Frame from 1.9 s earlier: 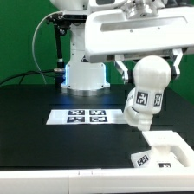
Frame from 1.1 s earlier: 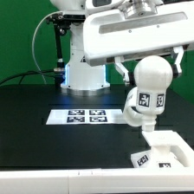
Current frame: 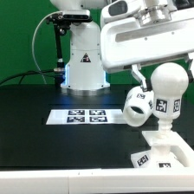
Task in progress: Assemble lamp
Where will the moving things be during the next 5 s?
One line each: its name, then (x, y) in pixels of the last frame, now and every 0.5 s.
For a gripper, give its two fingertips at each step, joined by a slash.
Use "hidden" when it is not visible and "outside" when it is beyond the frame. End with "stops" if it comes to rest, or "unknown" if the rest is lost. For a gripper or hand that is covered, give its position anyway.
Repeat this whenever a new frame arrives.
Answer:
white lamp bulb: (169, 96) (166, 101) (163, 107) (163, 112) (163, 112) (163, 113) (162, 113) (162, 113) (162, 113) (164, 112) (165, 112)
gripper: (153, 89)/(187, 82) (151, 94)/(185, 88) (146, 100)/(179, 94) (147, 105)/(181, 99) (143, 106)/(184, 98) (140, 106)/(180, 97) (144, 104)/(182, 94) (147, 103)/(185, 95) (147, 107)/(180, 100) (148, 106)/(183, 101) (152, 103)/(184, 103)

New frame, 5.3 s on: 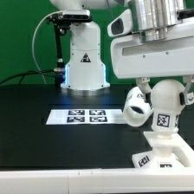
white lamp bulb: (167, 112) (163, 115) (163, 115) (164, 114) (162, 115) (162, 115) (164, 115) (165, 115) stops
gripper: (154, 103)/(184, 103) (143, 104)/(187, 100) (144, 108)/(183, 101) (149, 109)/(182, 103) (145, 108)/(181, 106) (154, 107)/(181, 109) (146, 107)/(187, 106) (148, 107)/(191, 101) (153, 109)/(182, 102) (149, 107)/(184, 103) (148, 108)/(179, 108)

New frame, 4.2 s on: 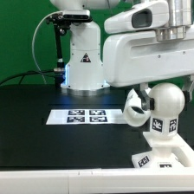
gripper: (153, 109)/(182, 102) (147, 107)/(183, 105) (148, 108)/(179, 108) (145, 108)/(189, 105) (150, 110)/(185, 103) (154, 109)/(182, 104) (148, 107)/(185, 107) (146, 107)/(180, 109) (148, 107)/(192, 106) (149, 110)/(186, 105) (155, 112)/(179, 106)

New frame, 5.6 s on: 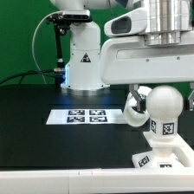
gripper: (149, 111)/(185, 109) (148, 110)/(182, 111) (164, 108)/(180, 112) (164, 109)/(179, 113) (154, 110)/(192, 110) (147, 111)/(191, 106) (151, 113)/(189, 106) (157, 115)/(172, 106) (156, 114)/(172, 107) (148, 112)/(183, 110) (145, 111)/(183, 110)

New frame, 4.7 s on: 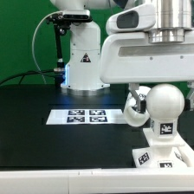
white lamp bulb: (165, 117) (163, 117) (162, 117) stops
gripper: (147, 111)/(183, 110) (145, 111)/(183, 111) (158, 110)/(184, 113) (168, 111)/(189, 113) (172, 87)/outside (176, 84)/outside (170, 75)/outside (172, 74)/outside (149, 95)/(183, 93) (136, 100)/(169, 99) (131, 99)/(163, 100)

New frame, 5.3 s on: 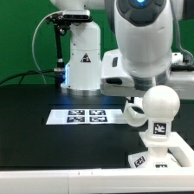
white lamp shade: (139, 106) (139, 106) (139, 106) (139, 106) (138, 106) (137, 105) (137, 105) (138, 105) (139, 105) (136, 90) (133, 74)
gripper: (135, 102)/(166, 103) (136, 103)/(167, 104) (139, 108)/(169, 110) (137, 111)/(166, 113) (134, 111)/(163, 115) (134, 113)/(163, 117) (135, 114)/(163, 119) (136, 114)/(163, 120) (143, 116)/(155, 119) (145, 110)/(146, 110) (142, 83)/(143, 83)

